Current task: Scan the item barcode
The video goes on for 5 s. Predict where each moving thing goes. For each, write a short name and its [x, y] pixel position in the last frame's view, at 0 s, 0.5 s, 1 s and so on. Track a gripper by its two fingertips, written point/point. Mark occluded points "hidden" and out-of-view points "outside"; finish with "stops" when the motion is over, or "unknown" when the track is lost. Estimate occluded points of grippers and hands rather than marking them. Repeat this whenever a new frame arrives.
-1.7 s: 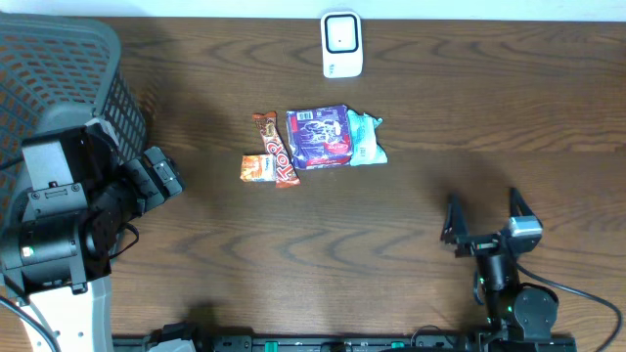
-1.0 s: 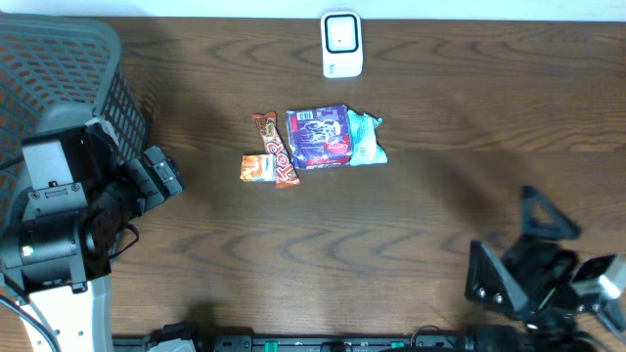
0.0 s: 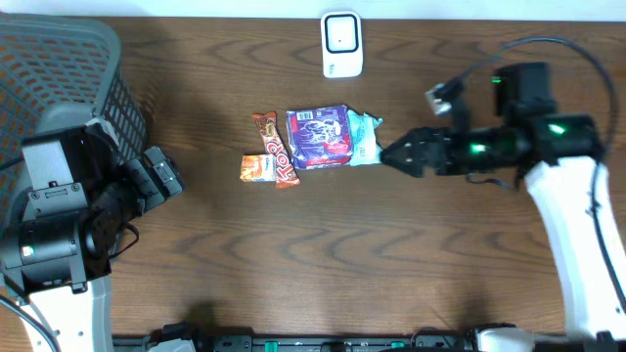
teal packet: [366, 138] [366, 138] [366, 138] [366, 138] [367, 139] [368, 142] [369, 143] [376, 148] [395, 160] [408, 164] [408, 164]
robot's right gripper: [378, 157]/[407, 158] [374, 141]/[403, 143] [368, 140]/[378, 142] [376, 105]/[379, 105] [367, 130]/[367, 130] [399, 141]/[399, 141] [385, 107]/[389, 107] [368, 139]/[368, 139] [411, 148]/[413, 148] [392, 140]/[429, 144] [379, 170]/[418, 169]

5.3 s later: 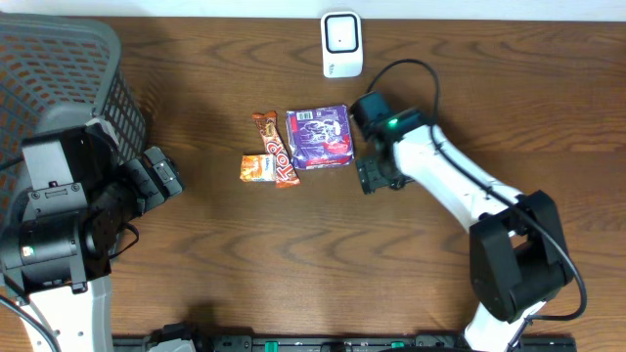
teal packet: hidden [408, 162] [415, 151] [414, 135] [425, 143] [440, 158] [452, 164] [453, 165] [453, 161] [419, 97] [343, 55]
robot's right gripper: [375, 181]/[415, 169] [393, 185]/[423, 154] [404, 163]/[428, 142] [413, 138]/[413, 138] [395, 103]/[395, 103] [430, 141]/[435, 147] [472, 119]/[500, 135] [452, 162]/[489, 177] [444, 169]/[447, 170] [403, 103]/[404, 103] [328, 58]/[329, 59]

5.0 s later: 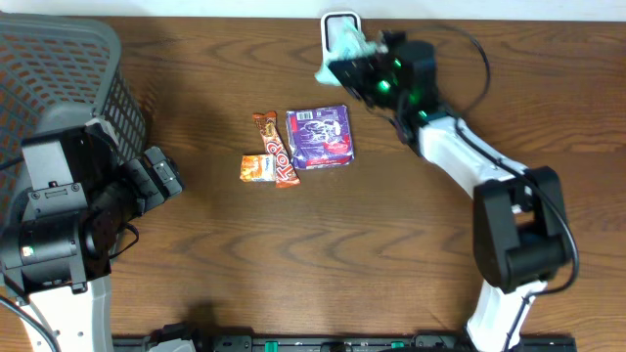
teal packet: [343, 55] [341, 35] [348, 23] [351, 21] [410, 30] [509, 45] [571, 93] [596, 132] [600, 139] stops
robot's right gripper: [328, 58]/[329, 59] [320, 32]/[321, 33] [339, 36]/[339, 37] [332, 38]/[333, 39] [377, 39]/[378, 40] [511, 56]/[513, 57] [584, 89]/[588, 93] [570, 83]/[582, 104] [443, 73]/[456, 88] [332, 114]/[370, 116] [318, 130]/[361, 126]

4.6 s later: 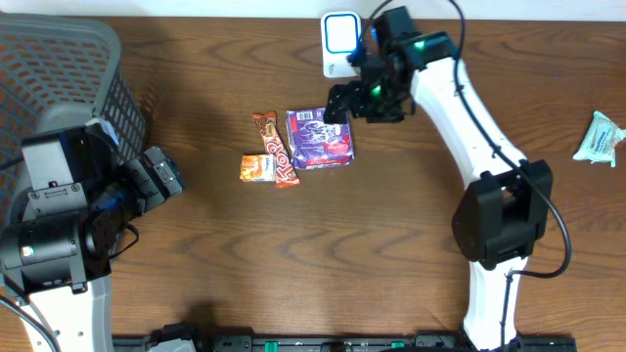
purple and pink square pack: [320, 137] [320, 137] [320, 137] [323, 138] [332, 141] [406, 116] [415, 121] [368, 144] [368, 144] [368, 144] [353, 140]
robot's right gripper: [326, 119]/[365, 119] [319, 131]/[362, 126] [328, 126]/[371, 124] [331, 139]/[355, 142] [349, 147]/[349, 147] [432, 124]/[432, 124] [419, 143]/[430, 142] [327, 126]/[372, 118] [376, 122]/[421, 125] [379, 144]/[392, 150] [364, 151]/[364, 152]

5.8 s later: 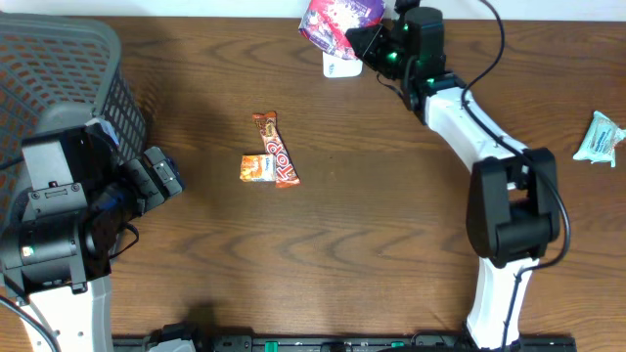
purple and pink square pack: [340, 22] [402, 35] [504, 56] [562, 103] [563, 117] stops
robot's right gripper: [350, 35]/[351, 36] [370, 44]/[371, 45] [529, 73]/[531, 75] [569, 107]/[590, 139] [545, 40]/[569, 67] [346, 84]/[385, 85] [286, 128]/[330, 111] [280, 146]/[322, 131] [268, 132]/[306, 125] [267, 139]/[291, 140] [281, 144]/[281, 144]

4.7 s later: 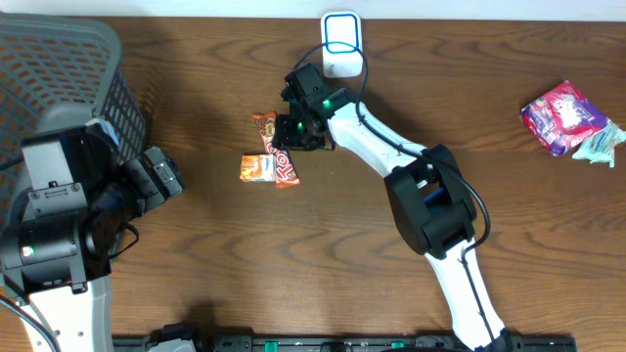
red-brown candy bar: [277, 150] [293, 148] [311, 147] [311, 147] [319, 141] [332, 144] [321, 155] [313, 159] [318, 159] [329, 159] [346, 155]
robot's right gripper: [276, 144]/[282, 145] [300, 140]/[300, 140] [347, 127]/[357, 126] [300, 145]/[326, 143] [312, 150]/[312, 150] [354, 143]/[354, 143] [336, 150]/[336, 150] [309, 167]/[323, 161] [300, 147]/[325, 137] [308, 159]/[327, 152] [339, 157]/[362, 152]

